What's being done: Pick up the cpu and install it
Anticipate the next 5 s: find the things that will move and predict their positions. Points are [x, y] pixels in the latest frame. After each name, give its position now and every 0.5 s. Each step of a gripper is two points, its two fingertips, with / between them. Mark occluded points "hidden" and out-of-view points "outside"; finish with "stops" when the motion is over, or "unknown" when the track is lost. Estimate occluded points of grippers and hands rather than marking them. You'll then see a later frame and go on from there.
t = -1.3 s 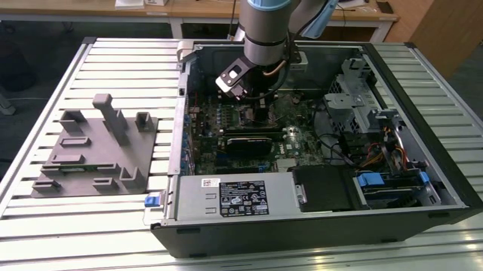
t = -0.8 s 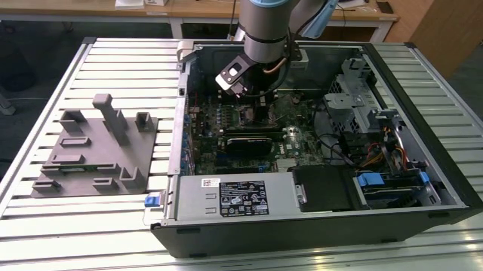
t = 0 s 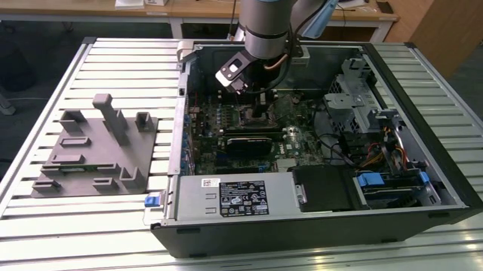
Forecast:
gripper: [256, 120]/[255, 111] [256, 116]/[255, 114] [256, 114]/[256, 114] [256, 113]/[256, 113] [256, 113]/[256, 113] [256, 112]/[256, 112] stops

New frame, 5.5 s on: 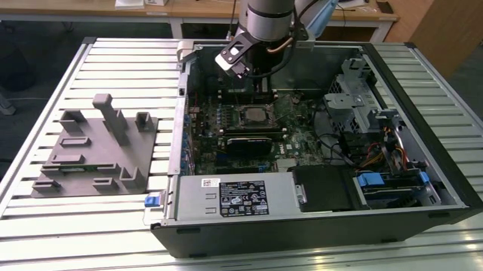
gripper: [257, 106]/[257, 106] [257, 102]/[257, 102] [258, 101]/[258, 101] [258, 101]/[258, 101] [259, 101]/[259, 101] [262, 101]/[262, 101] [264, 101]/[264, 101] stops

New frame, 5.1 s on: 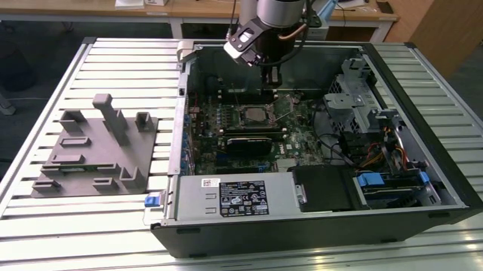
gripper: [265, 98]/[265, 97] [265, 96]/[265, 96] [265, 95]/[265, 95] [265, 96]/[265, 96] [268, 97]/[268, 97] [274, 97]/[274, 97] [276, 98]/[276, 98] [278, 99]/[278, 99] [280, 99]/[280, 99] [283, 99]/[283, 99] [285, 99]/[285, 99]

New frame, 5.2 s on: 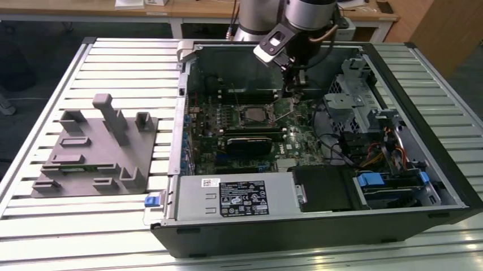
gripper: [285, 99]/[285, 99] [287, 99]/[287, 99] [289, 100]/[289, 100] [289, 102]/[289, 101] [291, 102]/[291, 102] [293, 102]/[293, 102] [294, 101]/[294, 101] [297, 101]/[297, 101] [299, 102]/[299, 102] [299, 104]/[299, 104] [298, 106]/[298, 106]

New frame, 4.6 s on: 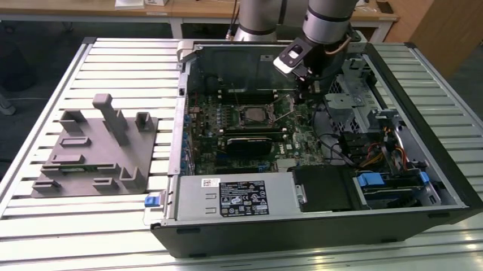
gripper: [299, 105]/[299, 105] [298, 106]/[298, 106] [295, 106]/[295, 106] [291, 105]/[291, 104] [290, 104]/[290, 104] [290, 104]/[290, 104] [289, 105]/[288, 104] [288, 105]/[288, 104] [287, 105]/[287, 104] [284, 105]/[284, 105] [283, 105]/[283, 105]

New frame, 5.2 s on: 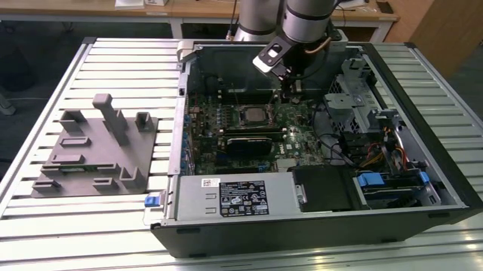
metal CPU socket retention plate: [274, 105] [274, 105] [273, 105] [273, 105] [272, 105] [272, 105] [271, 105] [267, 106] [262, 108] [259, 111] [256, 115]
gripper: [283, 105]/[283, 105] [283, 105]/[282, 105] [282, 105]/[282, 105] [281, 105]/[281, 105] [280, 105]/[280, 105] [279, 105]/[279, 105] [278, 105]/[278, 105] [277, 105]/[277, 105] [275, 106]/[275, 105] [273, 106]/[273, 106] [268, 106]/[268, 106]

